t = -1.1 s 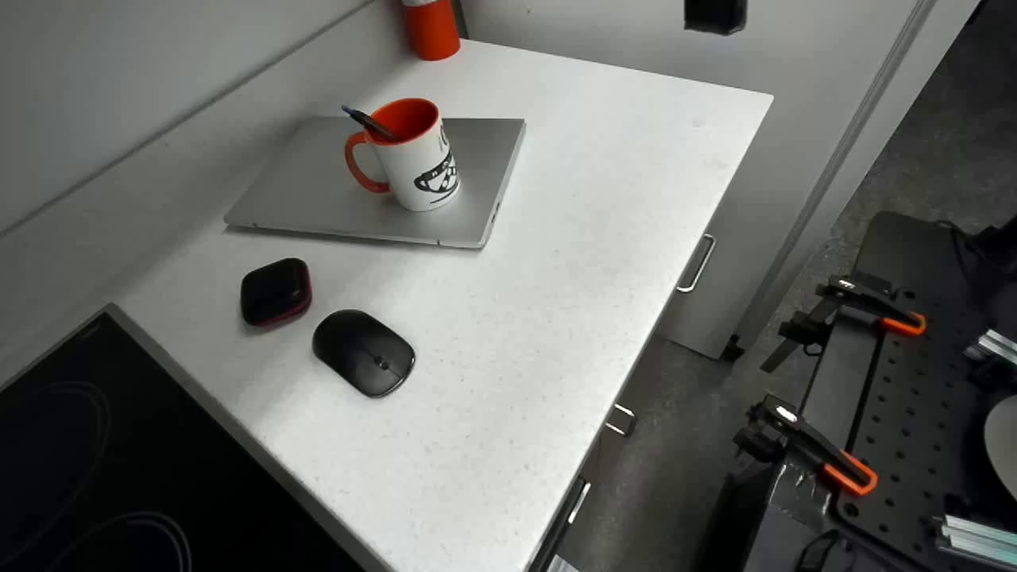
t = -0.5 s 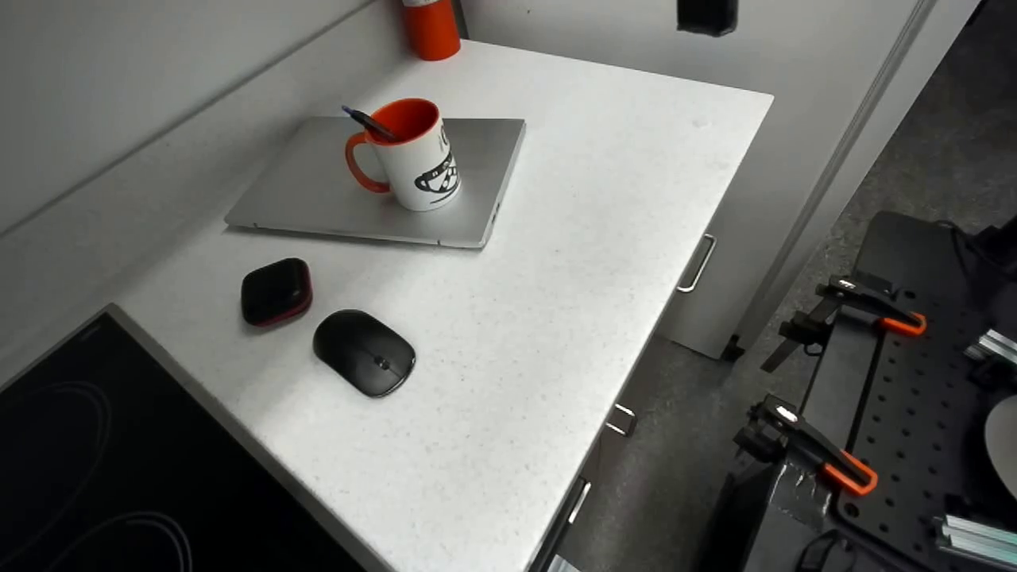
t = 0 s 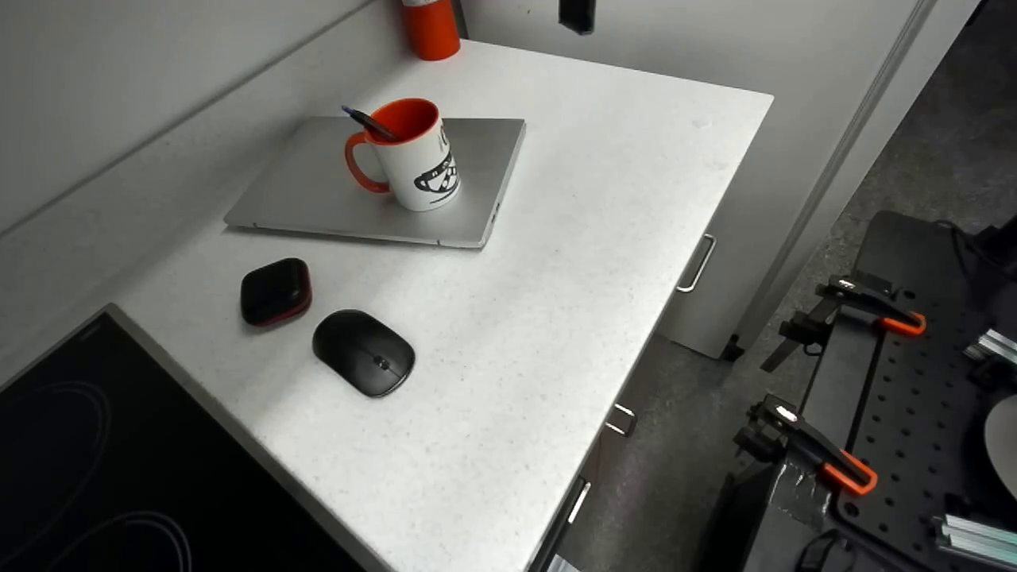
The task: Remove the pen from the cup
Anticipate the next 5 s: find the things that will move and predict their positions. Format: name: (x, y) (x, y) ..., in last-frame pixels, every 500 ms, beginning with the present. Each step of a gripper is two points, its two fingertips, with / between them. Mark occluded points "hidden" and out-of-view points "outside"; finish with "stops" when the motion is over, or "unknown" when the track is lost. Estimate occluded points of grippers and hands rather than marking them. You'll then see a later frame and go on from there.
black pen: (391, 138) (391, 138) (391, 138) (391, 138) (391, 138) (391, 138) (391, 138) (391, 138) (392, 138) (386, 139) (366, 101)
black robot gripper: (570, 27)/(583, 32) (515, 0)/(547, 31) (434, 8)/(502, 25) (411, 60)/(486, 27) (394, 73)/(464, 41) (374, 95)/(432, 60) (353, 117)/(400, 79) (342, 131)/(378, 95) (344, 131)/(366, 107) (341, 122)/(351, 109) (316, 70)/(327, 59)

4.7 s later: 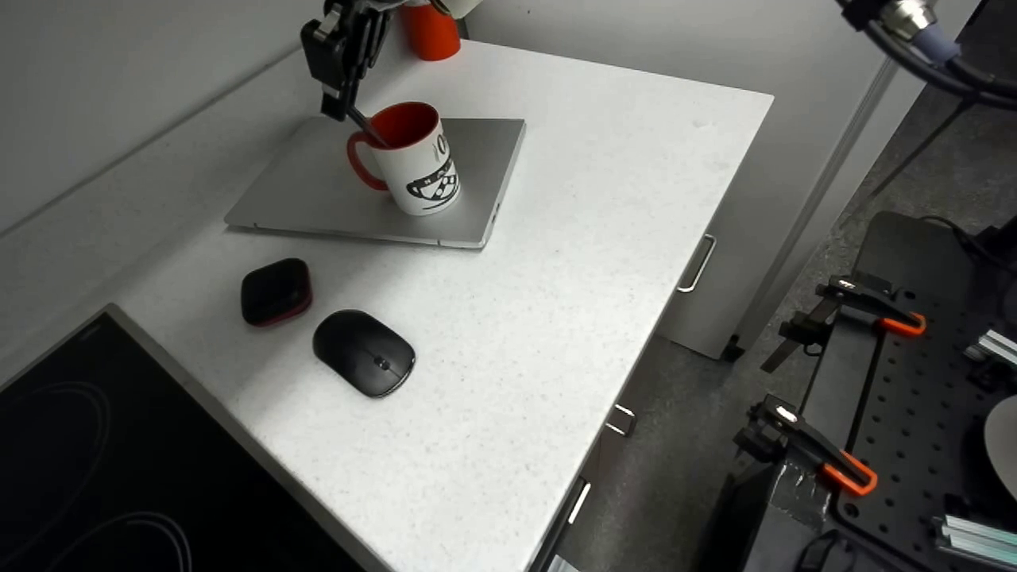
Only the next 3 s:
black pen: (380, 140) (354, 67) (454, 65) (550, 86) (605, 133) (609, 153) (612, 168)
black robot gripper: (334, 116)/(343, 105) (301, 30)/(313, 18) (404, 32)/(415, 21) (504, 59)/(515, 48) (560, 111)/(574, 98) (555, 132)/(579, 116) (551, 148)/(583, 129)

